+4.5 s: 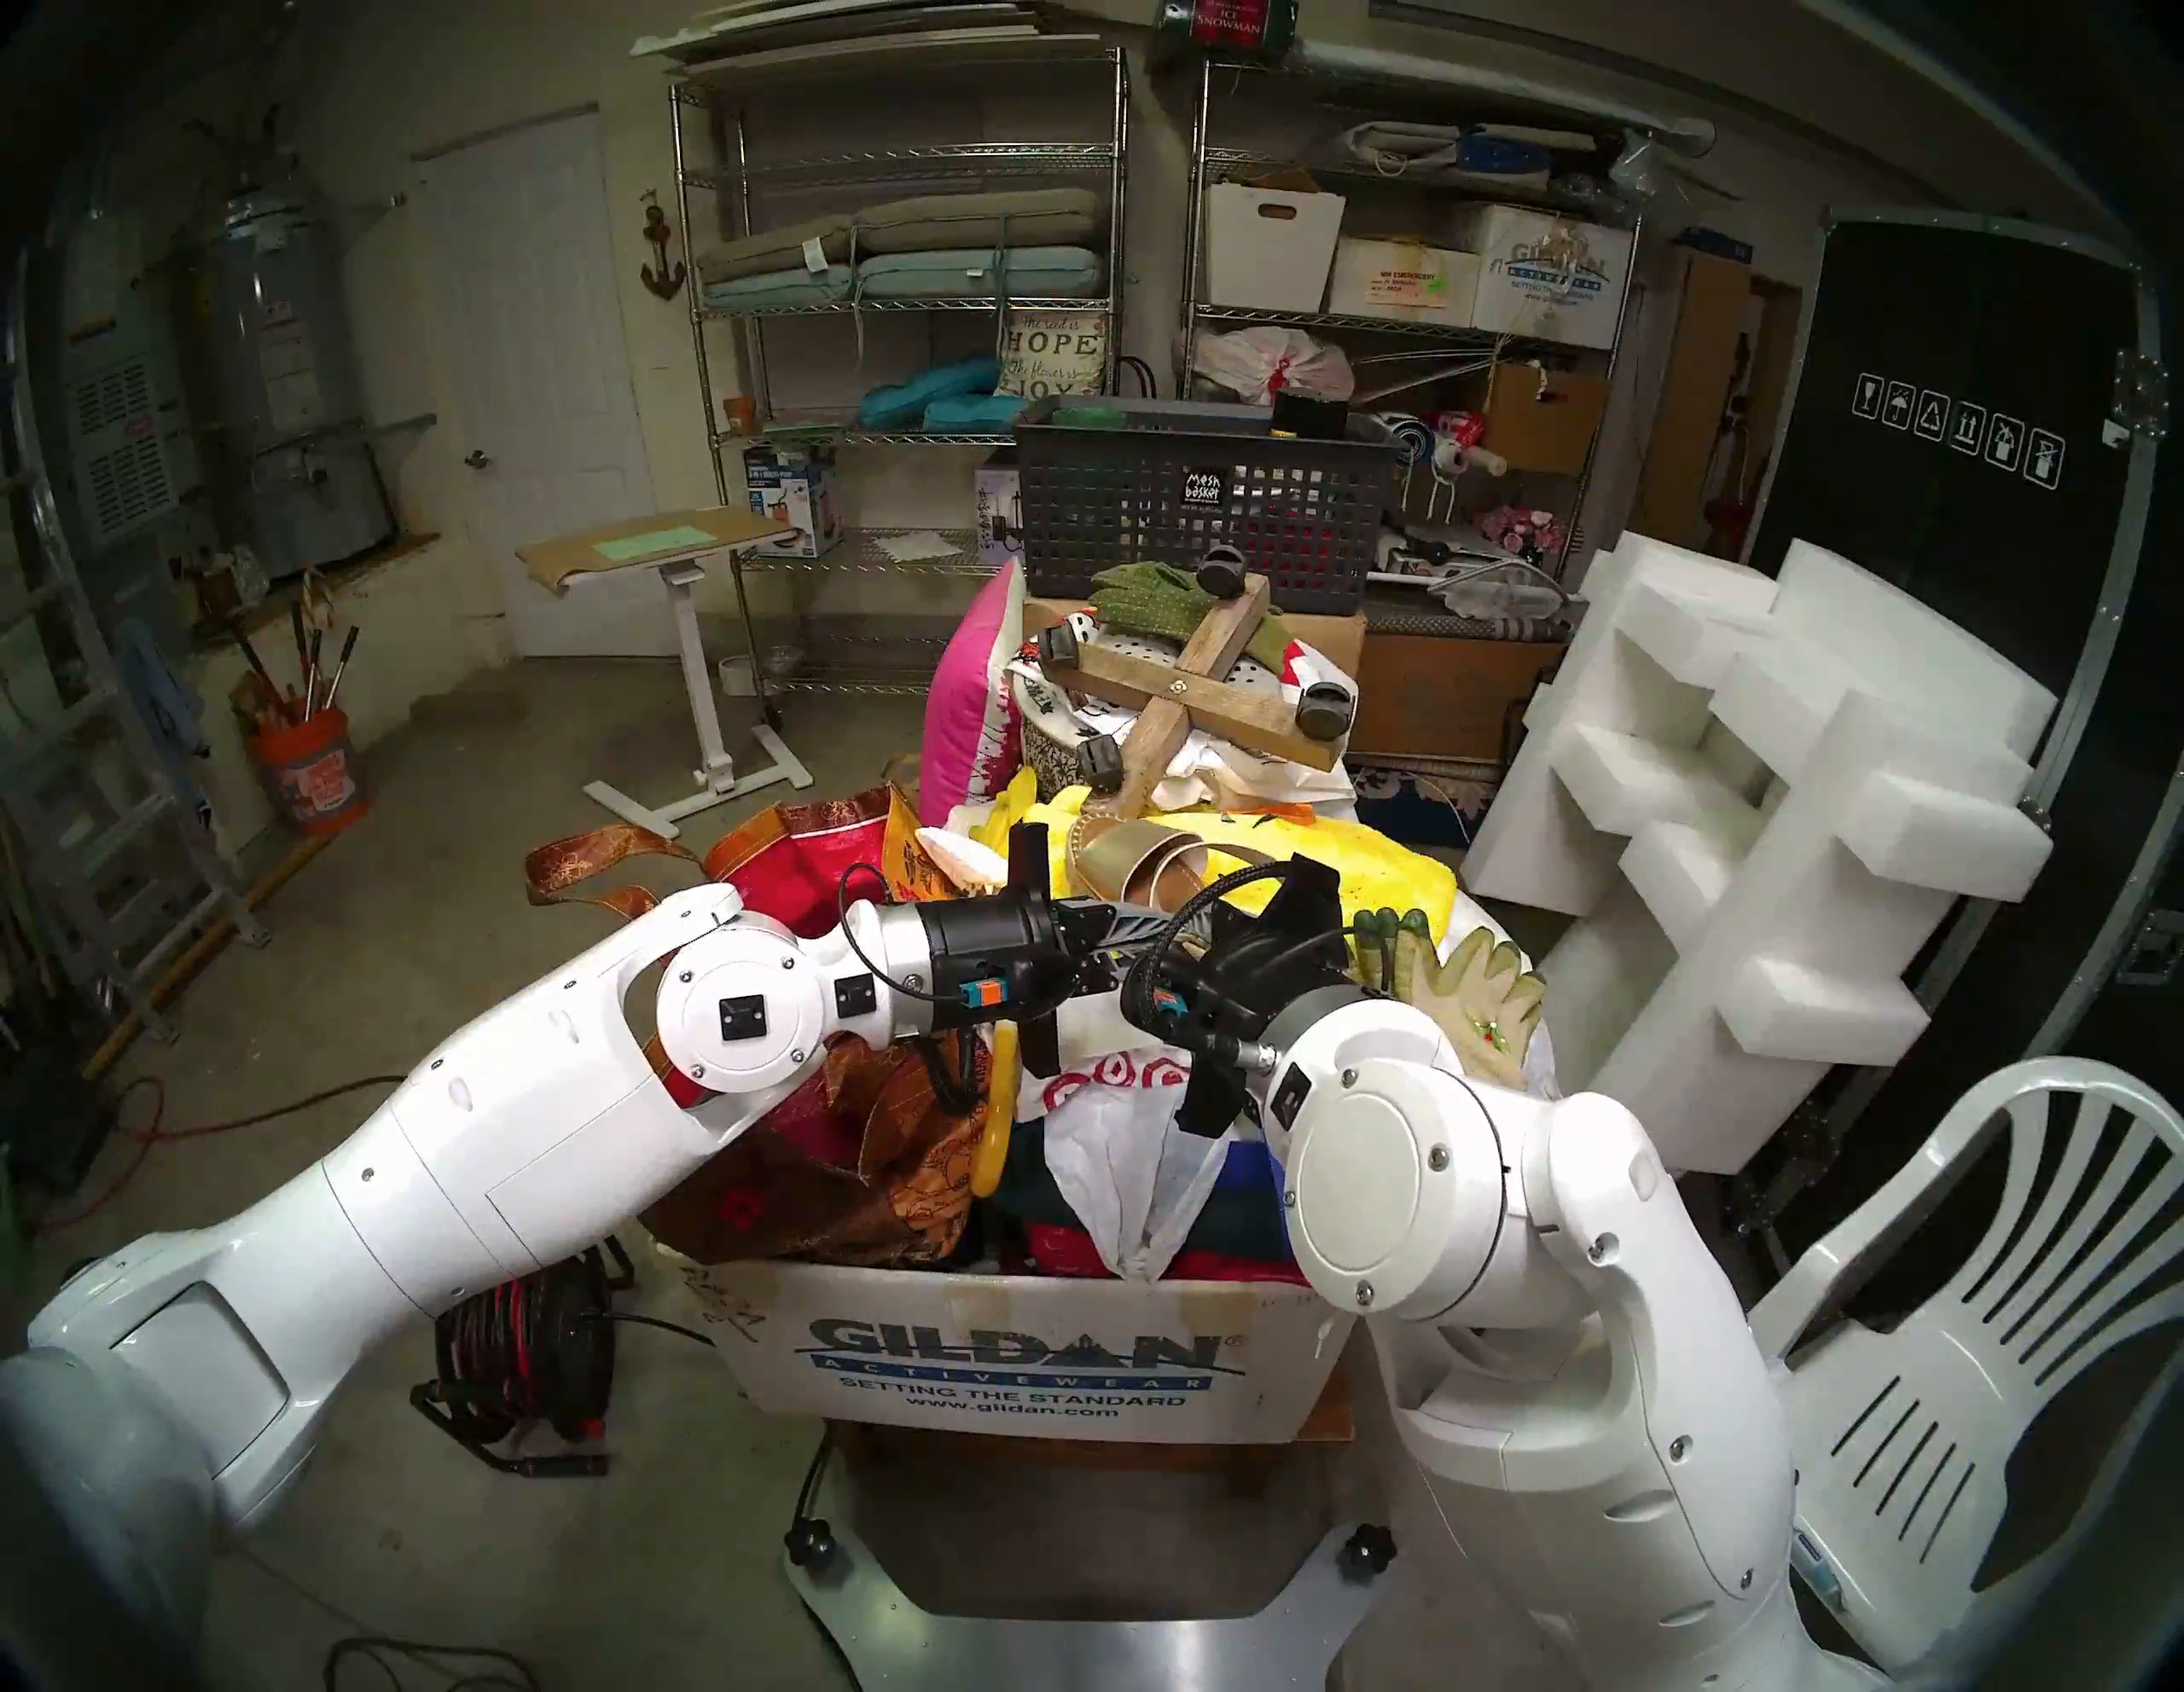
robot's left gripper: [1190, 934]/[1190, 941] [1188, 935]/[1188, 942] [1188, 927]/[1188, 942] [1185, 887]/[1186, 976] [1177, 908]/[1177, 951] [1171, 889]/[1172, 917] [1207, 885]/[1207, 917] stops
robot's right gripper: [1192, 924]/[1175, 965] [1188, 937]/[1174, 972] [1190, 934]/[1184, 949] [1207, 957]/[1205, 961] [1252, 896]/[1249, 900] [1248, 898]/[1245, 902] [1239, 916]/[1236, 919] [1227, 930]/[1224, 934] [1206, 933]/[1203, 936] [1235, 909]/[1232, 913] [1203, 918]/[1200, 922]

